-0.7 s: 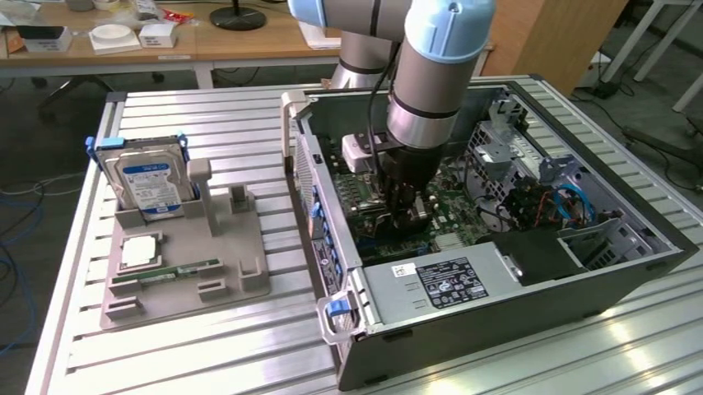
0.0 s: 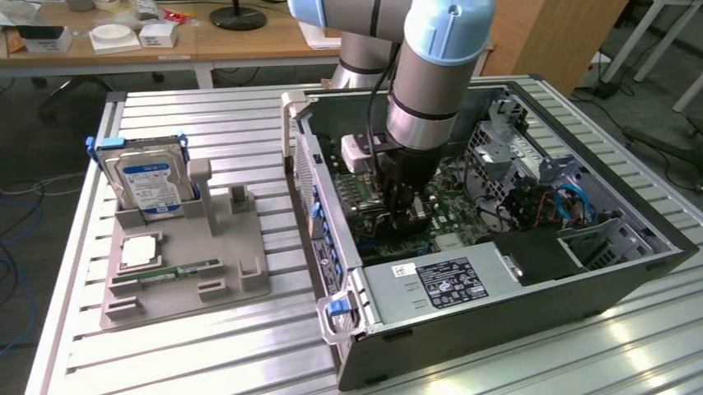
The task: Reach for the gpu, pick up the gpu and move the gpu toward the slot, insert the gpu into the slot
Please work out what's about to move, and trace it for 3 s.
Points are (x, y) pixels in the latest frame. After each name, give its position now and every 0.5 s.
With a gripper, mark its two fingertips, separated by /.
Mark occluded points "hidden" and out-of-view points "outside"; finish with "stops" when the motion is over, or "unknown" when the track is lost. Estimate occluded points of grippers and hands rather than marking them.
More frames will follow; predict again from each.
gripper: (388, 221)/(392, 229) (390, 212)/(395, 223) (392, 205)/(398, 216) (393, 203)/(398, 214) (393, 202)/(399, 213) (394, 204)/(397, 211) (396, 208)/(396, 208)

